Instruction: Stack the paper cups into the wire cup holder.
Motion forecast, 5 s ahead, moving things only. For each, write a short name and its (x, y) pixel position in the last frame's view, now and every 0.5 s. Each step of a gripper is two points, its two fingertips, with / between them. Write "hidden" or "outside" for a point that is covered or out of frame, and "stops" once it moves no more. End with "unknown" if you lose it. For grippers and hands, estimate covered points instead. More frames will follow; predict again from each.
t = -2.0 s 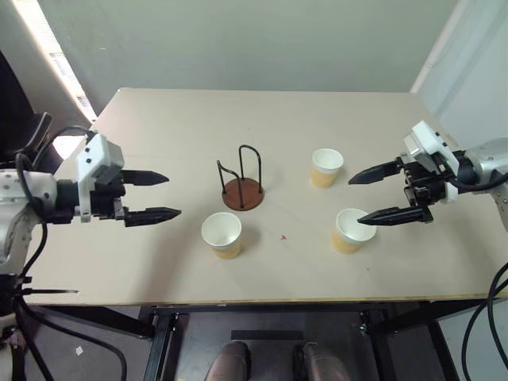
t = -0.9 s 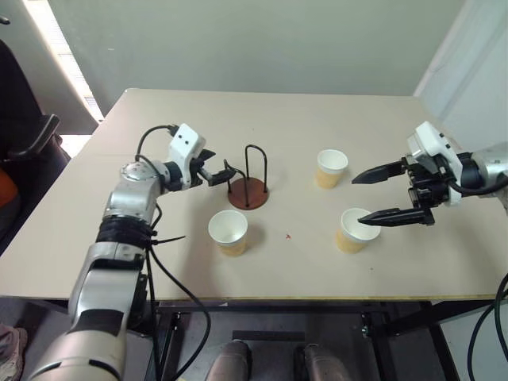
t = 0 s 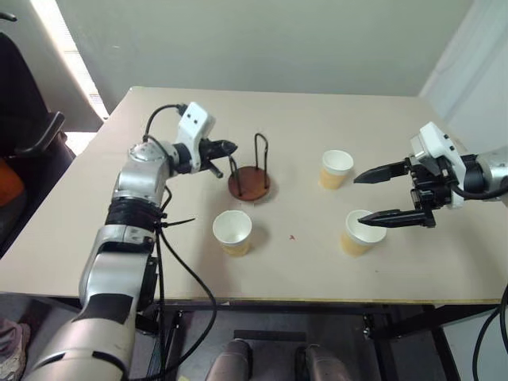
wire cup holder with wooden base: (248, 171) (297, 219) (297, 241) (297, 241) (297, 241) (294, 241) (290, 241) stops
yellow and white paper cup: (363, 233) (363, 233) (363, 233) (363, 233) (363, 233) (362, 215) (362, 197) (351, 163) (306, 195) (294, 225) (290, 237)
left gripper: (236, 145)/(237, 148) (291, 184)/(293, 188) (294, 206)/(297, 210) (283, 200)/(295, 225) (263, 189)/(267, 217) (240, 188)/(246, 218) (217, 187)/(225, 219) (207, 188)/(215, 220) (216, 193)/(224, 225) (215, 193)/(224, 225) (222, 181)/(233, 211)
right gripper: (353, 182)/(357, 220) (355, 193)/(360, 232) (363, 194)/(367, 233) (364, 194)/(367, 233) (367, 199)/(372, 238) (367, 197)/(368, 224) (367, 196)/(364, 211) (357, 173)/(351, 181) (318, 198)/(312, 214) (296, 196)/(312, 231) (296, 156)/(307, 194)

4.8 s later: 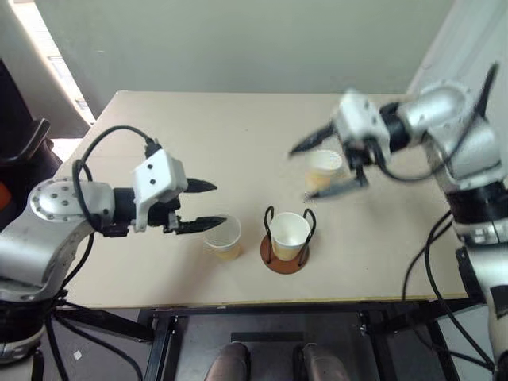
yellow and white paper cup: (326, 169) (326, 169) (329, 169) (325, 136) (316, 145) (304, 183) (298, 204) (293, 218) (289, 229) stops
left gripper: (217, 187)/(227, 219) (230, 171)/(242, 200) (237, 156)/(252, 183) (231, 162)/(245, 189) (222, 177)/(233, 206) (211, 197)/(217, 231) (205, 207)/(210, 241) (200, 204)/(206, 238) (208, 199)/(212, 229) (224, 204)/(225, 225) (223, 210)/(226, 220)
right gripper: (288, 154)/(304, 198) (307, 159)/(311, 188) (321, 168)/(318, 181) (329, 138)/(321, 151) (324, 149)/(316, 162) (310, 189)/(306, 201) (303, 212)/(301, 223) (296, 216)/(304, 236) (292, 182)/(305, 219) (299, 141)/(299, 185) (308, 156)/(311, 200)

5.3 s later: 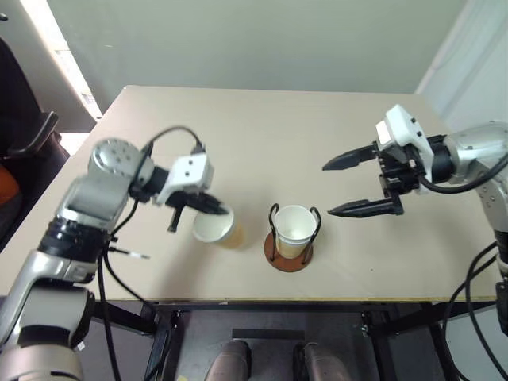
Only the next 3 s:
yellow and white paper cup: (218, 226) (283, 175) (291, 210) (294, 215) (304, 225) (301, 224) (298, 223)
left gripper: (224, 206)/(228, 213) (290, 147)/(292, 156) (307, 187)/(306, 196) (312, 191)/(305, 204) (313, 176)/(297, 208) (227, 187)/(225, 216) (158, 197)/(167, 224)
right gripper: (321, 169)/(327, 212) (361, 156)/(370, 206) (360, 164)/(367, 213) (358, 166)/(362, 215) (358, 167)/(361, 214) (363, 166)/(363, 203) (365, 166)/(363, 194)

